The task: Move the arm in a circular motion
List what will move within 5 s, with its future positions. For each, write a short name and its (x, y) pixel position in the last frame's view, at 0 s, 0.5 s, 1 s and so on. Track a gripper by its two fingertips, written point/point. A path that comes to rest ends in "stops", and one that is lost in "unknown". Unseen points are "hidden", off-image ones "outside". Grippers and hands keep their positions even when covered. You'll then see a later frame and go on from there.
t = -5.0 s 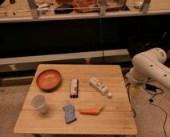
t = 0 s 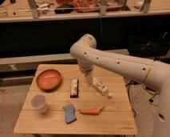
robot's right gripper: (90, 86)/(83, 70) (96, 85)/(89, 69) (103, 87)/(96, 71) (107, 92)/(101, 74) (110, 96)/(104, 78) (110, 99)/(103, 80) (105, 100)/(98, 81) (103, 97)/(95, 79) (102, 95)/(95, 77) (102, 94)/(95, 77) (107, 93)/(100, 76)

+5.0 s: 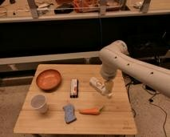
robot's right gripper: (107, 93)/(100, 76) (110, 97)/(103, 79) (108, 98)/(101, 80) (104, 99)/(97, 81) (103, 98)/(96, 80) (103, 96)/(96, 79) (105, 95)/(97, 78) stops

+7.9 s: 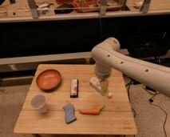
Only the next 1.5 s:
robot's right gripper: (103, 93)/(95, 76) (106, 92)/(98, 75) (117, 87)/(109, 70) (118, 89)/(111, 73)

